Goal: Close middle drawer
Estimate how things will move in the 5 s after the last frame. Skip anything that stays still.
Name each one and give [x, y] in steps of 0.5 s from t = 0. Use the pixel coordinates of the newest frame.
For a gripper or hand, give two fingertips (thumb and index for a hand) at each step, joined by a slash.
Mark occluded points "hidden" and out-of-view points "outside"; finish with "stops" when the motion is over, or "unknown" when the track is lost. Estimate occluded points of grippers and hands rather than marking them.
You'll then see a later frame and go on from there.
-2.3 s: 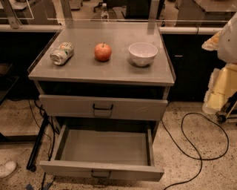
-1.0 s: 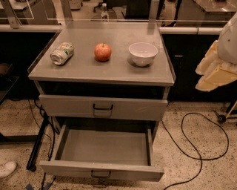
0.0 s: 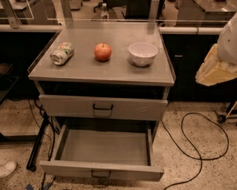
robot gripper: [197, 76]/[198, 81] [195, 102]/[196, 107] [193, 128]/[194, 132] [191, 134]/[192, 138] [184, 150]/[185, 154] [176, 157]/[177, 161] [174, 160]/[175, 164] [171, 171]/[172, 175] [167, 182]/[168, 185] [158, 185]/[160, 189] [154, 185]/[156, 188]

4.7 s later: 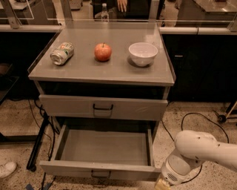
grey drawer with black handle: [104, 151] [104, 151] [104, 151] [104, 151] [104, 149] [104, 147] [104, 145] [104, 141] [105, 137] [105, 133] [106, 130]
robot gripper: [156, 187]/[157, 189] [154, 184]/[155, 187] [148, 179]/[150, 181] [144, 175]/[146, 178] [142, 173]/[144, 176] [142, 173]/[143, 175] [141, 172]/[142, 174] [140, 168]/[141, 171] [139, 163]/[141, 166] [138, 156]/[139, 159] [136, 150]/[138, 153]
human hand: [127, 5]/[125, 11] [126, 4]/[124, 6] outside outside outside outside outside outside outside outside outside

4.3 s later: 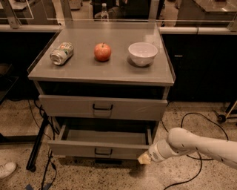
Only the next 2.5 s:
grey drawer with black handle: [105, 134] [106, 131] [106, 128] [106, 126] [106, 125] [107, 122]
robot gripper: [139, 158]/[140, 161] [137, 152]/[138, 155] [135, 146]/[137, 149] [134, 142]/[136, 144] [134, 140]/[135, 143] [134, 135]/[135, 138]

